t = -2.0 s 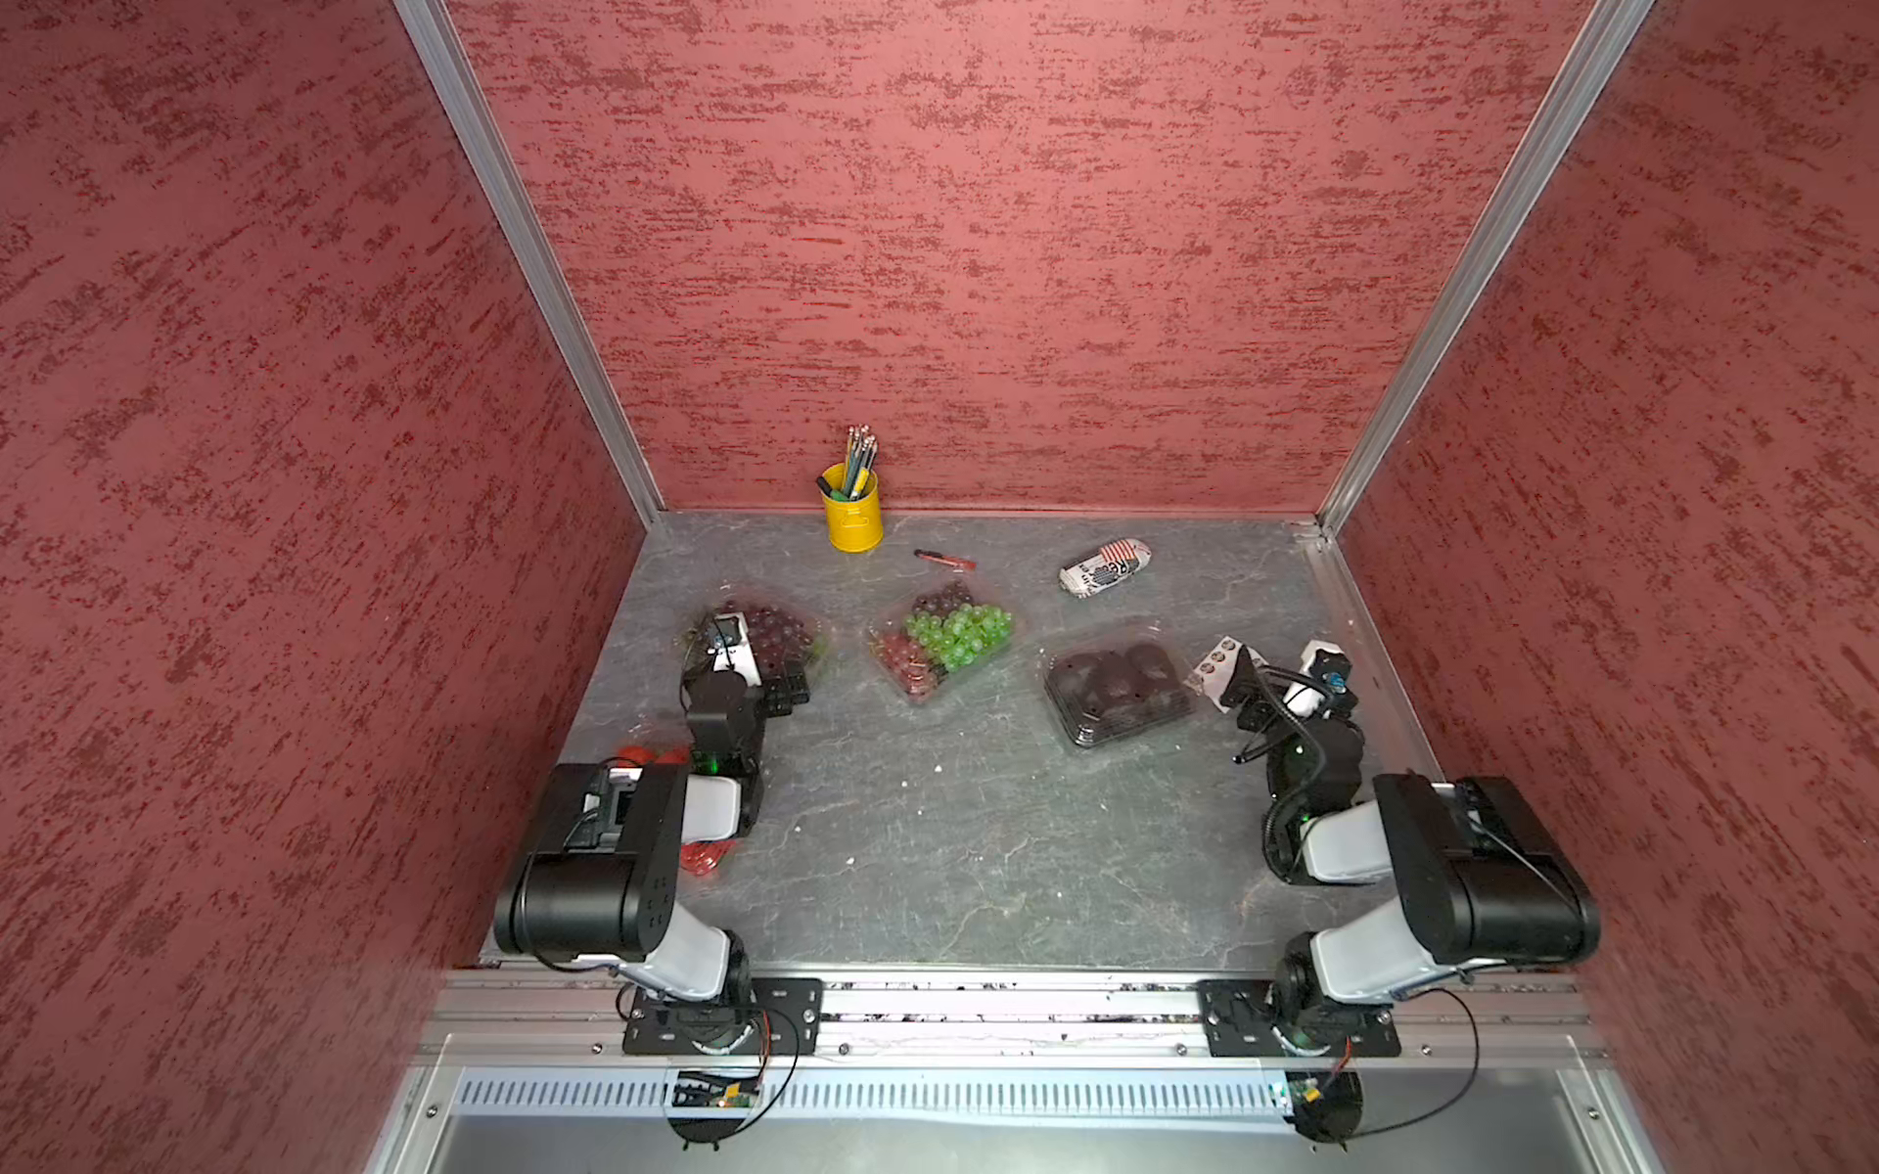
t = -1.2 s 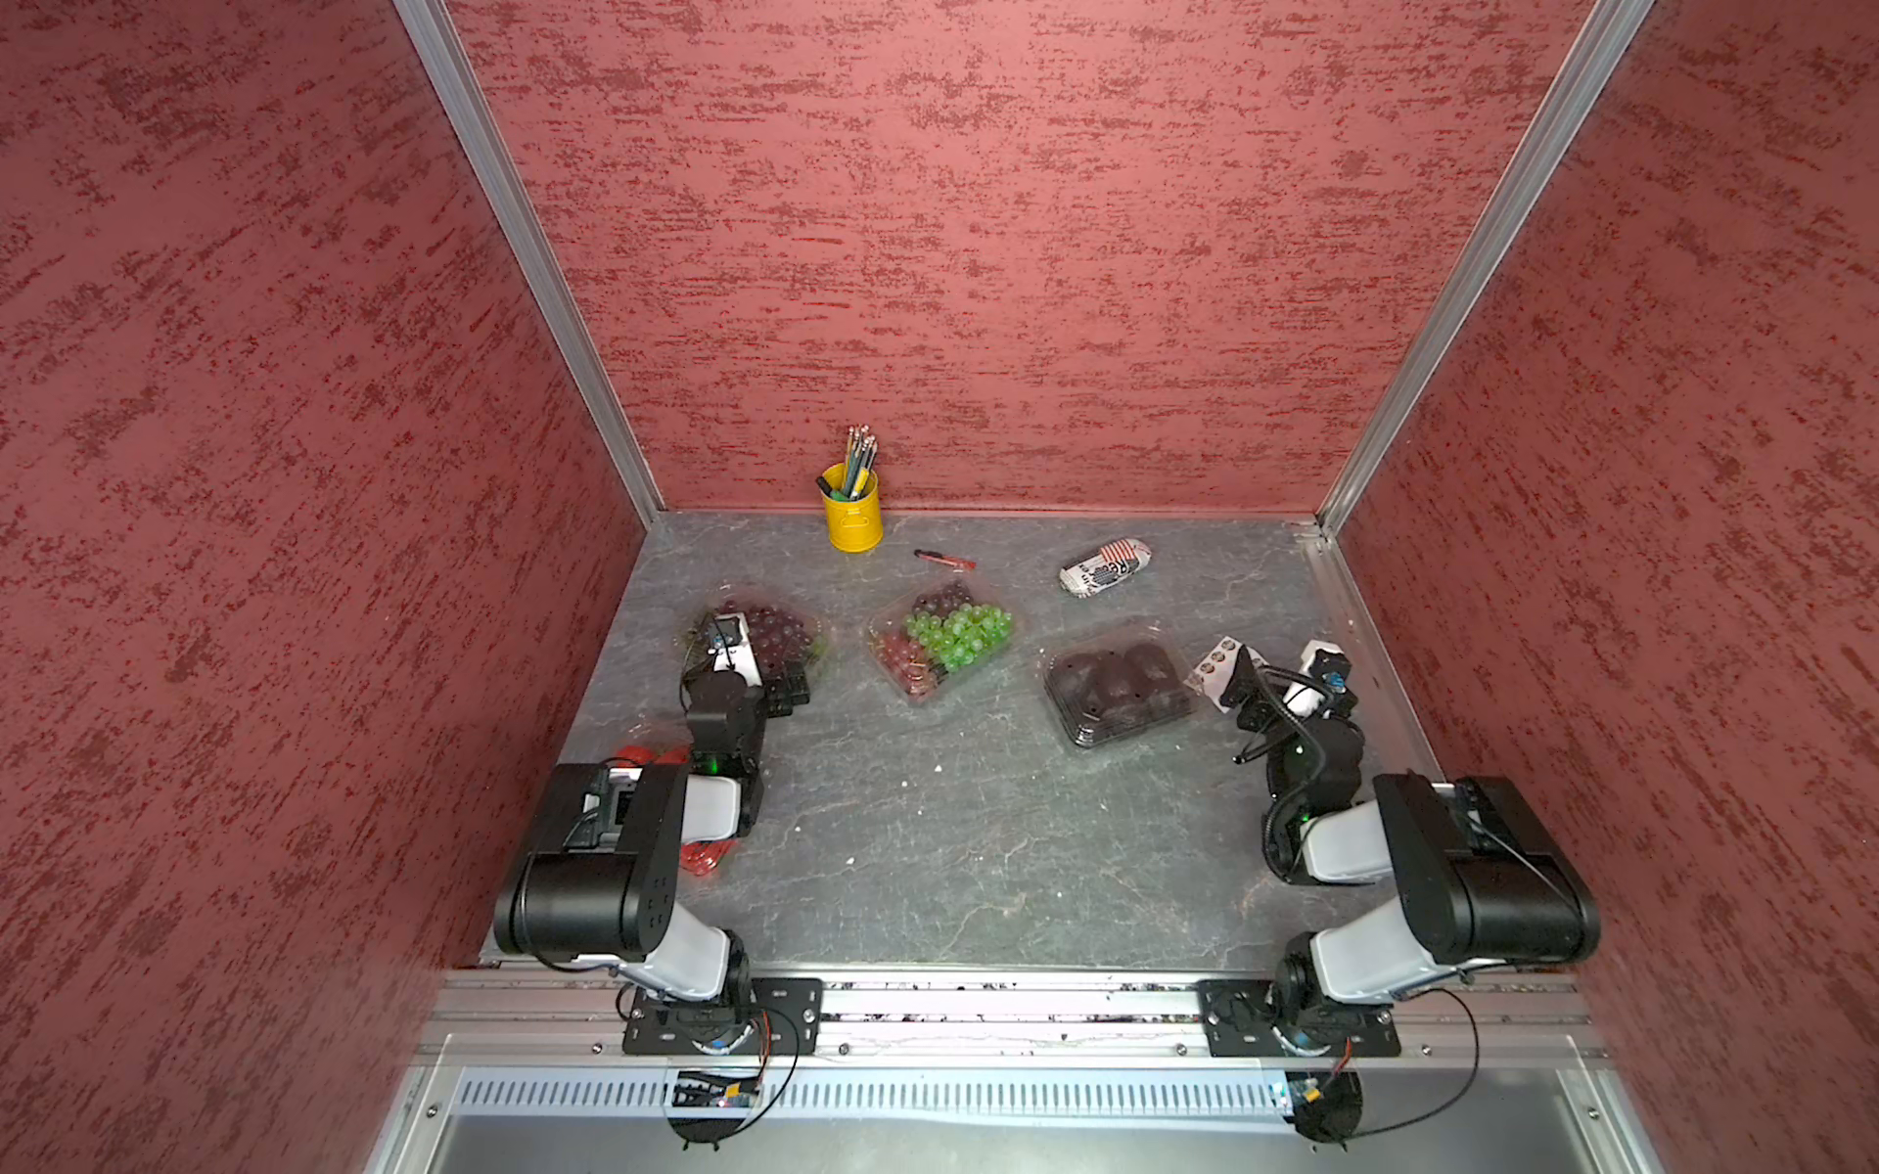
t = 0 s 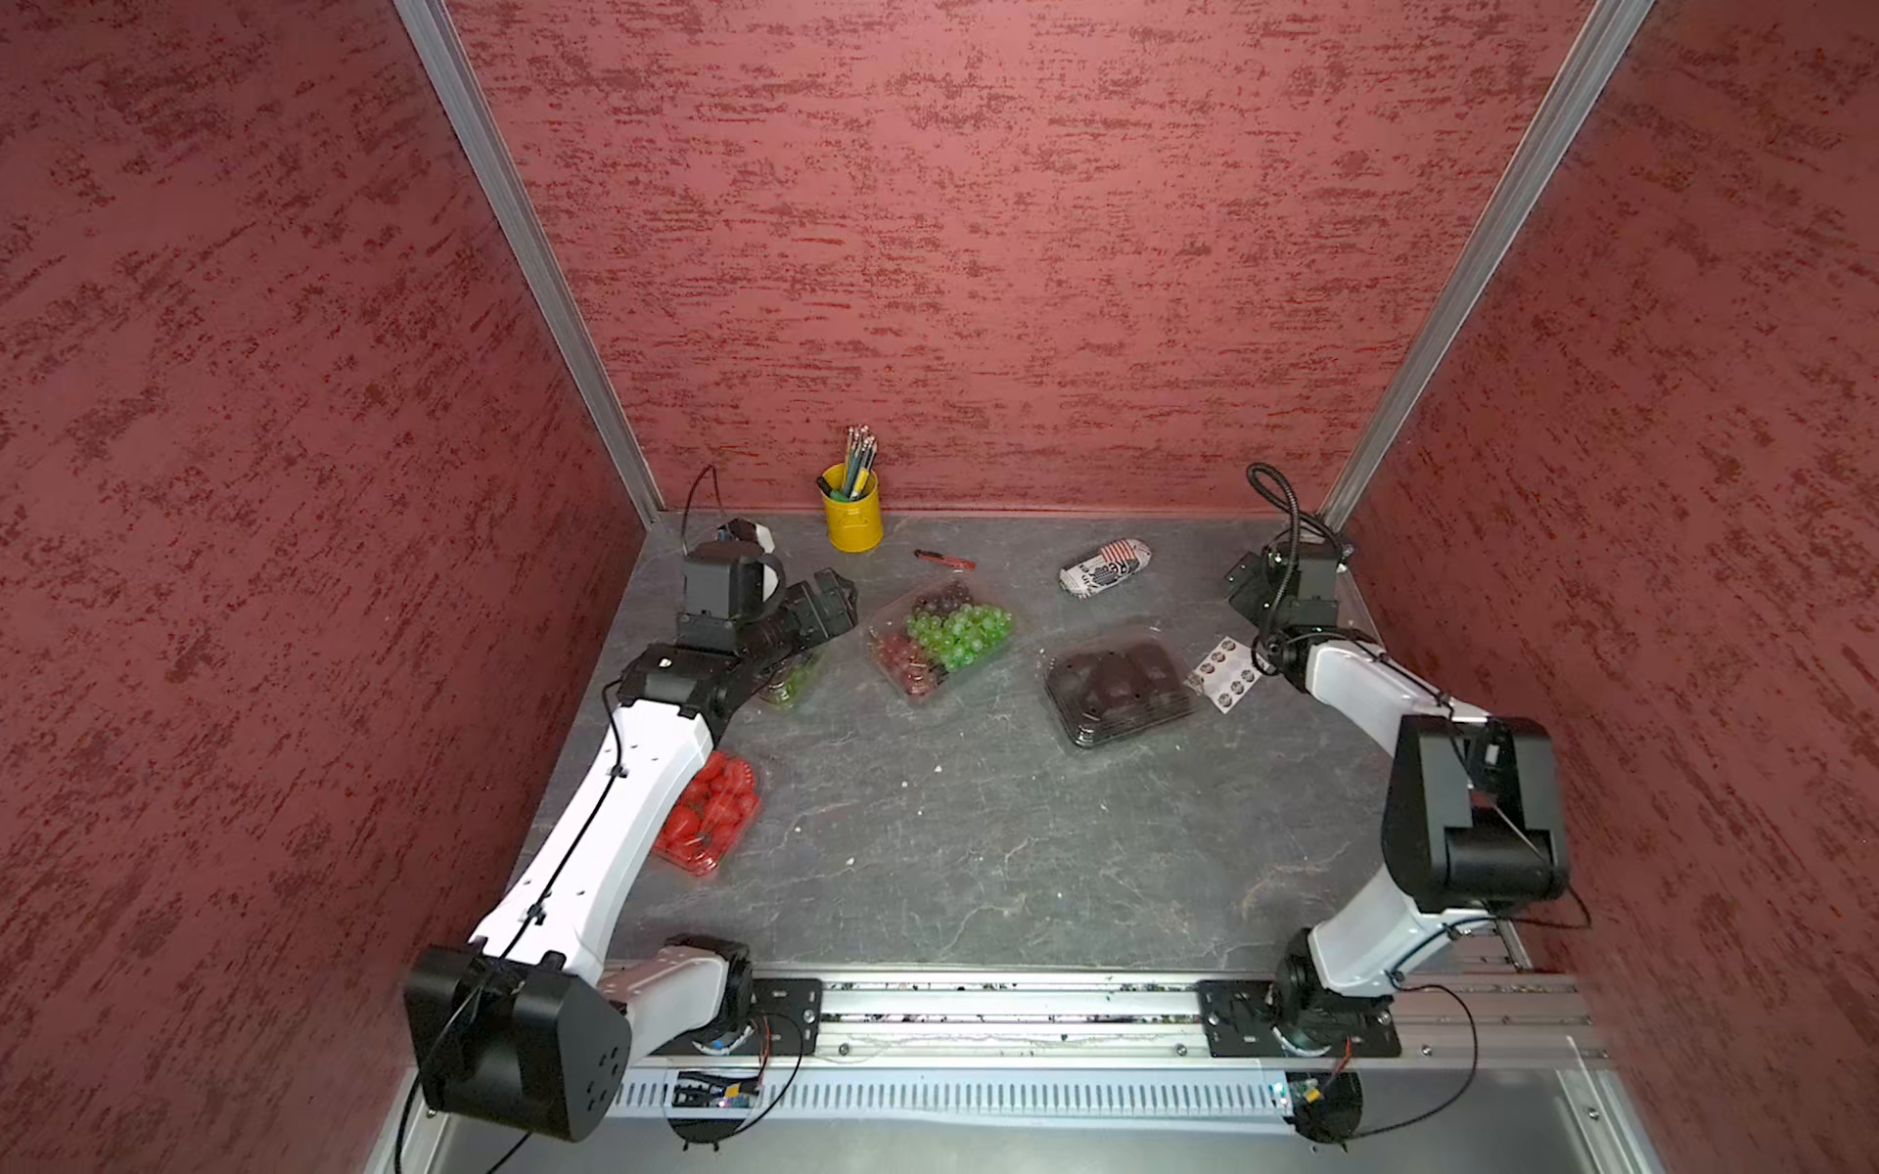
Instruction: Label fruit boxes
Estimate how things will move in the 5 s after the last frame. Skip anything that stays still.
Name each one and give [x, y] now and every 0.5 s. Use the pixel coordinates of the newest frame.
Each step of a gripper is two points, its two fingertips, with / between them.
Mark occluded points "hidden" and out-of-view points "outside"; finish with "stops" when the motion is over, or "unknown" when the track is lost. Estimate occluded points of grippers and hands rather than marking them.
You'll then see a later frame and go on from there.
robot's right gripper: [1239, 569]/[1290, 612] [1201, 613]/[1250, 654] [1201, 630]/[1251, 671] [1210, 649]/[1258, 695] [1210, 655]/[1249, 689] [1215, 653]/[1248, 676] [1241, 646]/[1269, 664] [1213, 655]/[1255, 683] [1206, 666]/[1226, 679] [1201, 672]/[1205, 675] [1232, 654]/[1253, 667]

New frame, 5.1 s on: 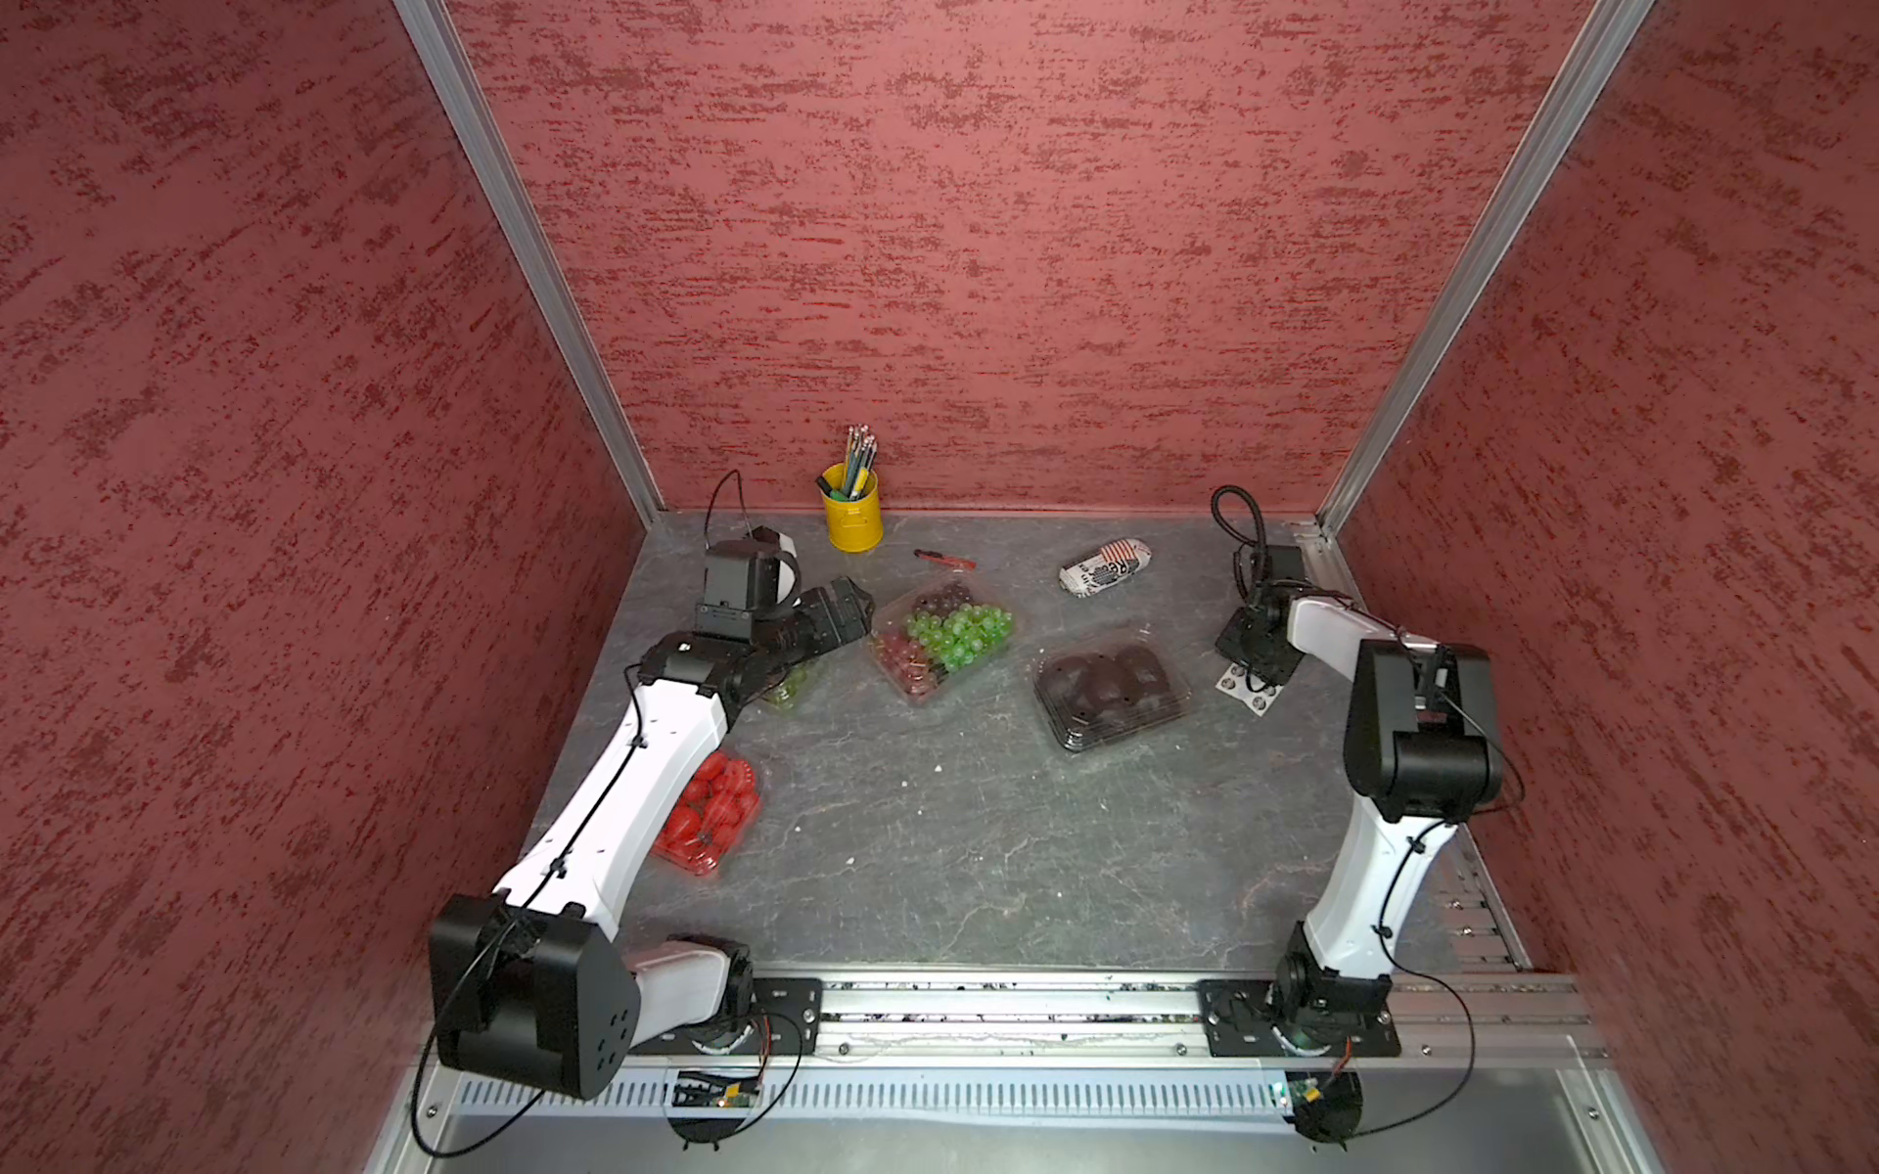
white sticker sheet: [1256, 678] [1256, 678] [1256, 678] [1256, 677] [1256, 672] hidden [1195, 554] [1056, 534] [1007, 531] [979, 522] [976, 528]
small round fruit sticker: hidden hidden hidden hidden hidden hidden hidden [1004, 484] [992, 487] [960, 483] [956, 486]
robot's left gripper: [810, 630]/[871, 603] [818, 629]/[877, 602] [818, 633]/[877, 606] [818, 634]/[877, 607] [814, 633]/[873, 606] [838, 623]/[894, 595] [942, 568]/[980, 544] [991, 521]/[1012, 507] [999, 507]/[1009, 502] [982, 492]/[982, 492] [966, 497]/[966, 497]
robot's right gripper: [1230, 652]/[1257, 669] [1234, 653]/[1278, 687] [1230, 660]/[1276, 698] [1230, 667]/[1276, 700] [1242, 674]/[1265, 689] [1244, 662]/[1259, 670] [1174, 572]/[1191, 578] [1024, 548]/[1039, 549] [997, 549]/[1010, 549] [984, 543]/[1022, 545] [1017, 496]/[1023, 500]

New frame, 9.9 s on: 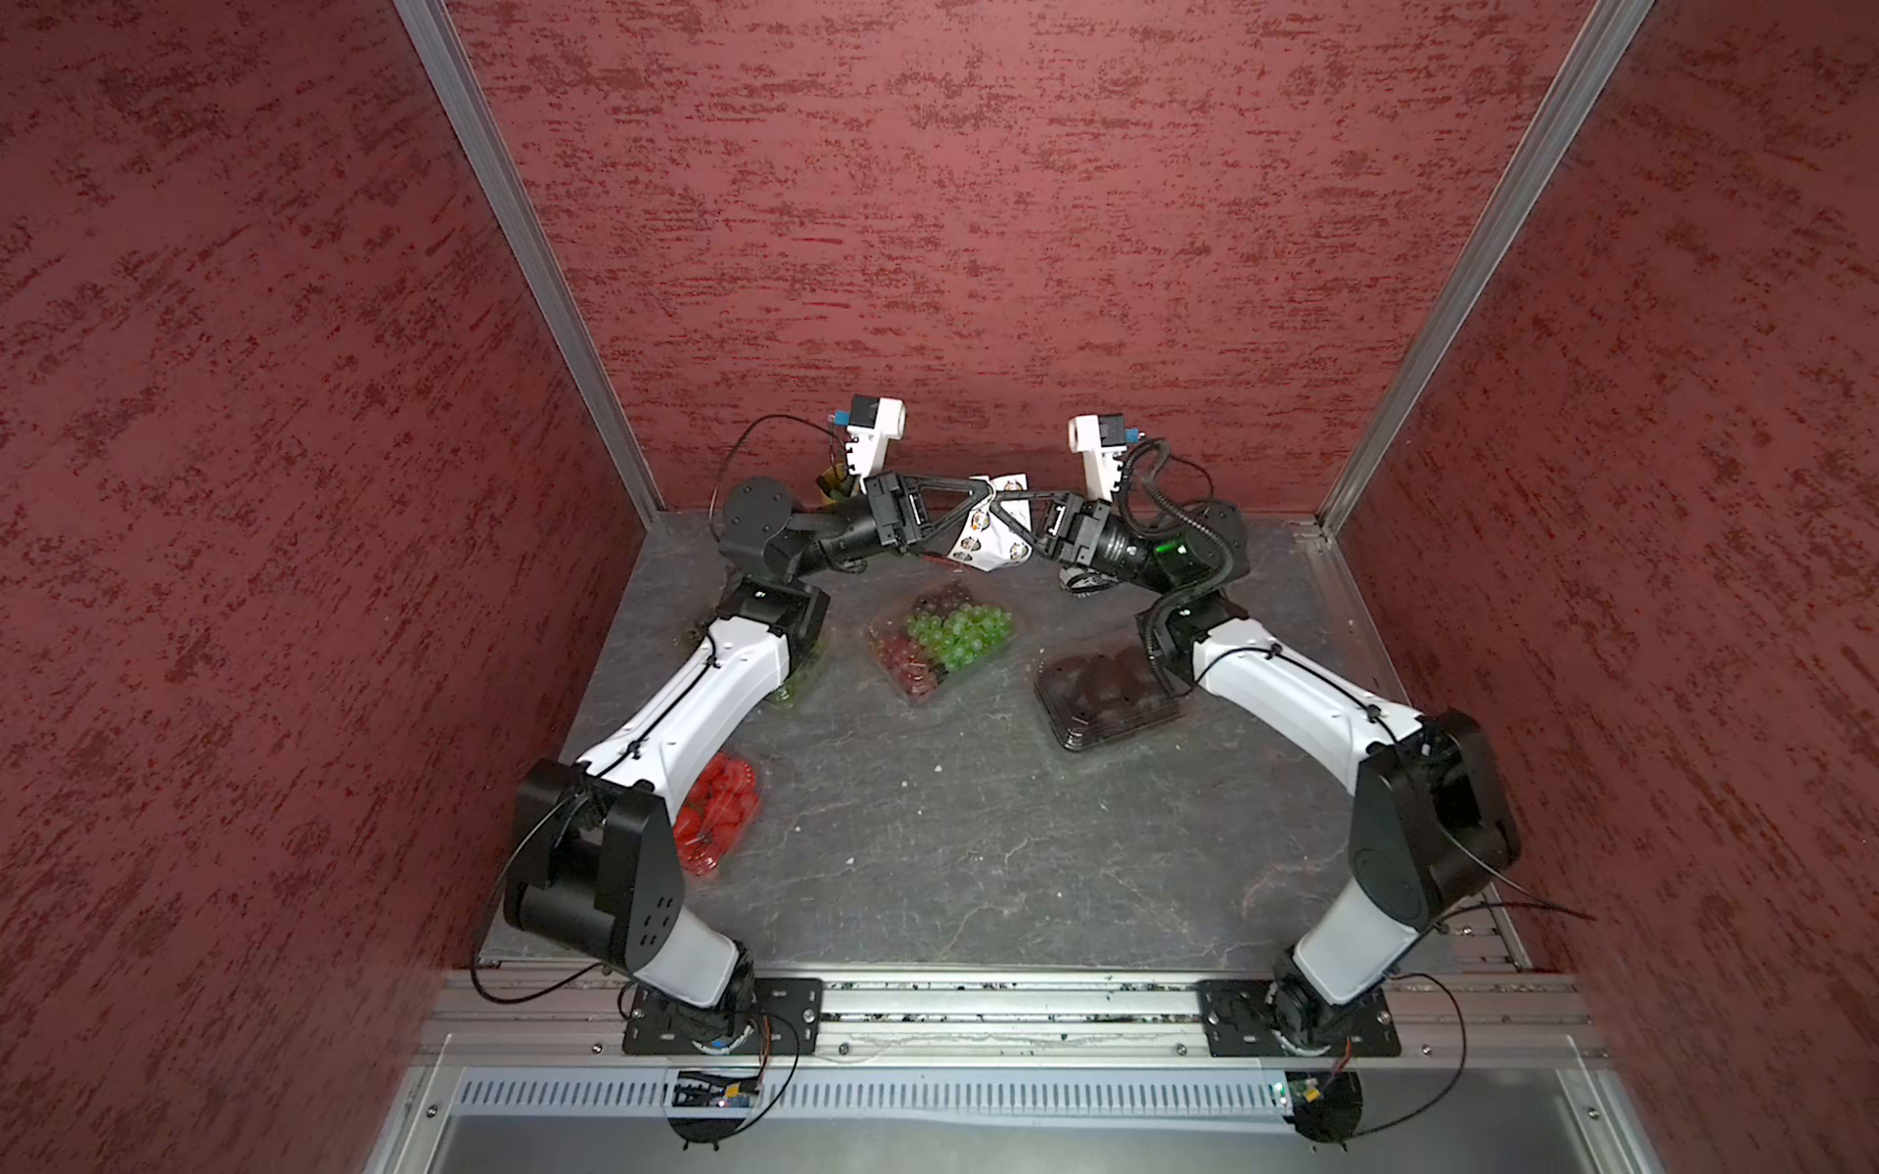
small round fruit sticker: [981, 490] [969, 495] [966, 490] [966, 490] [966, 490] [969, 491] [984, 493] [972, 505] [960, 511] stops
robot's left gripper: [987, 491]/[987, 491] [979, 489]/[978, 486] [968, 487]/[967, 486] [967, 488]/[967, 488] [986, 492]/[986, 492] [953, 494]/[955, 484] [954, 517]/[973, 504] [958, 524]/[981, 513] [948, 519]/[969, 510] [935, 517]/[956, 507] [926, 520]/[948, 510]

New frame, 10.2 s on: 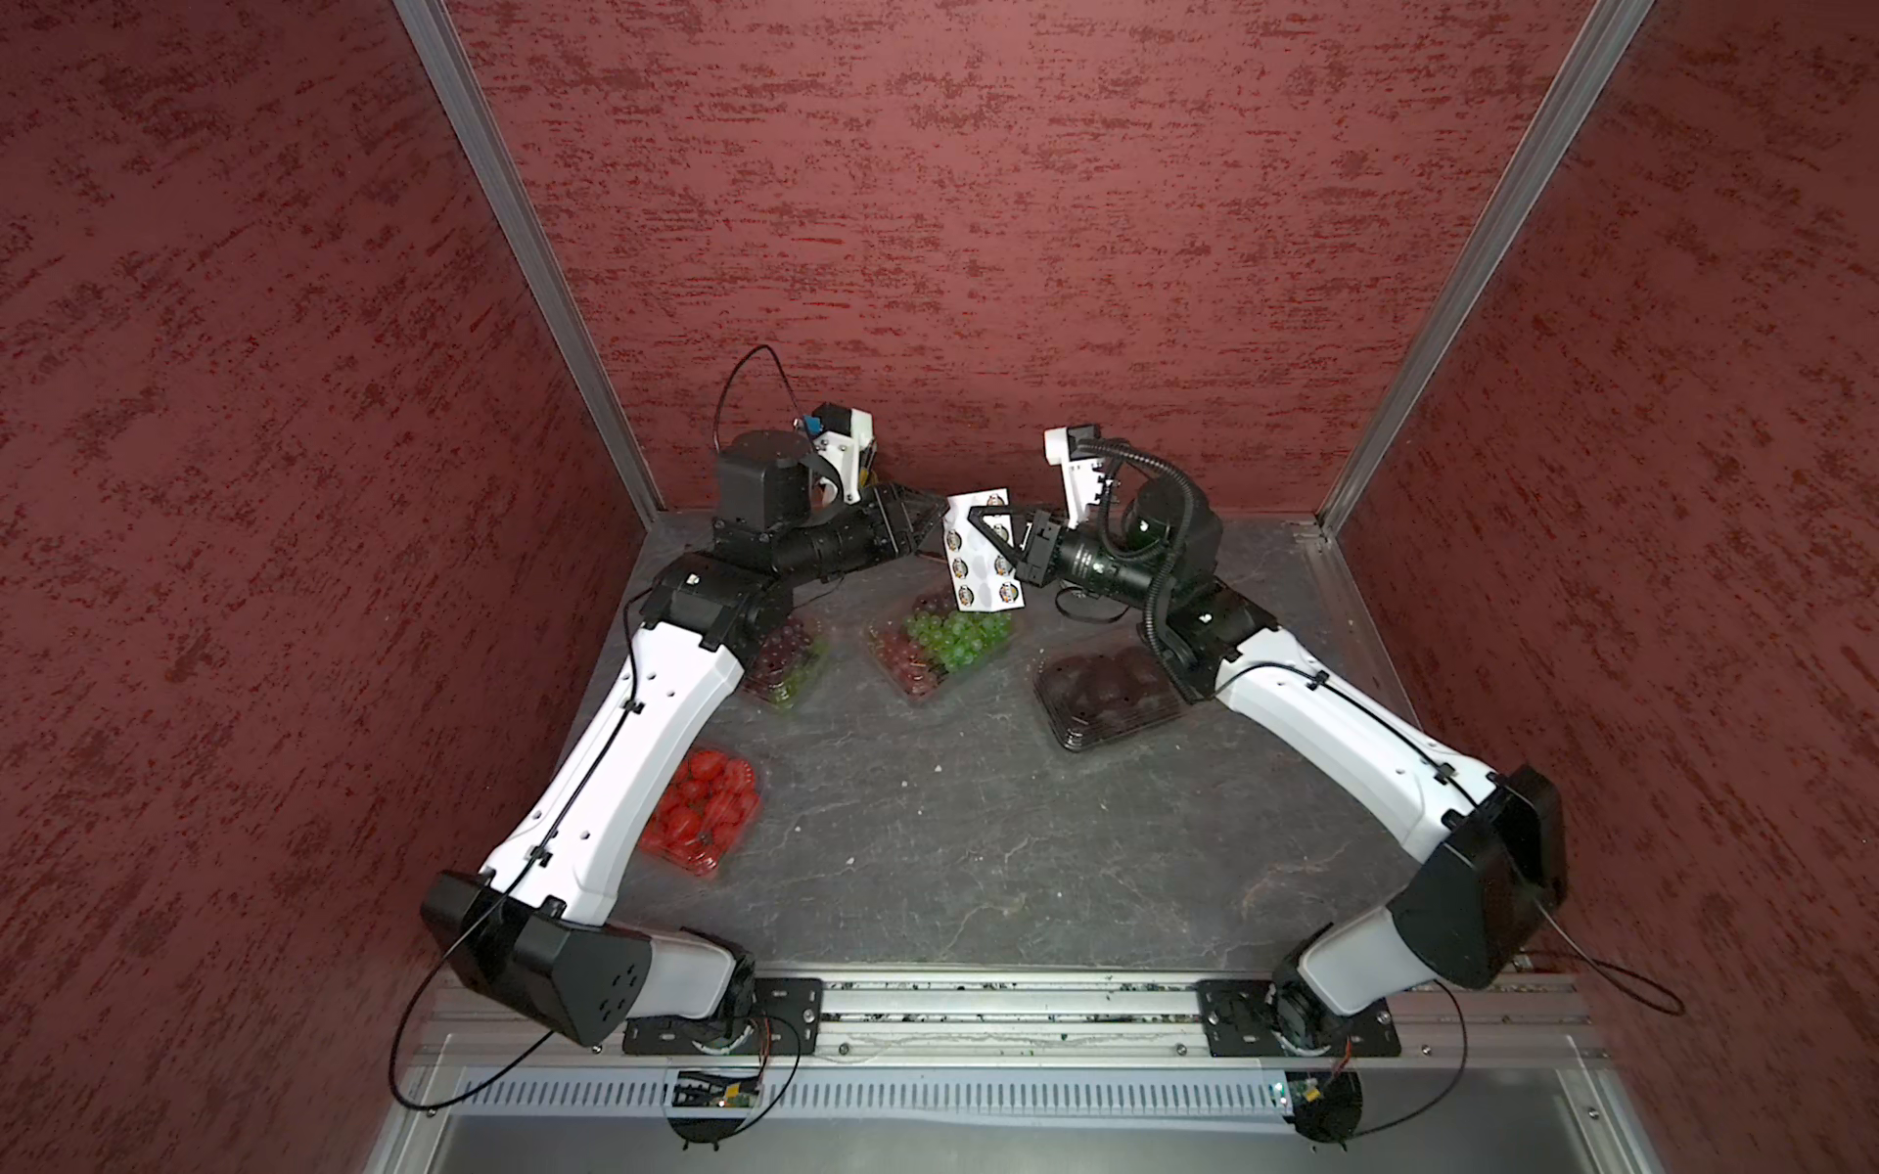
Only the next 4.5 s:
white sticker sheet: [983, 549] [981, 552] [981, 549] [981, 552] [978, 554] [981, 549] [988, 549] [1022, 559] [1051, 561] [1062, 559]
robot's left gripper: [933, 511]/[948, 505] [943, 508]/[943, 508] [924, 505]/[924, 505] [913, 501]/[919, 498] [937, 508]/[948, 503] [941, 507]/[941, 507] [925, 505]/[925, 505] [920, 528]/[920, 528] [933, 587]/[933, 587] [931, 600]/[931, 600]
robot's right gripper: [968, 516]/[968, 516] [966, 519]/[966, 519] [969, 516]/[969, 516] [968, 516]/[969, 516] [964, 522]/[964, 522] [964, 517]/[964, 517] [985, 510]/[985, 510] [1010, 530]/[1010, 530] [1055, 522]/[1055, 522] [1060, 523]/[1060, 523]

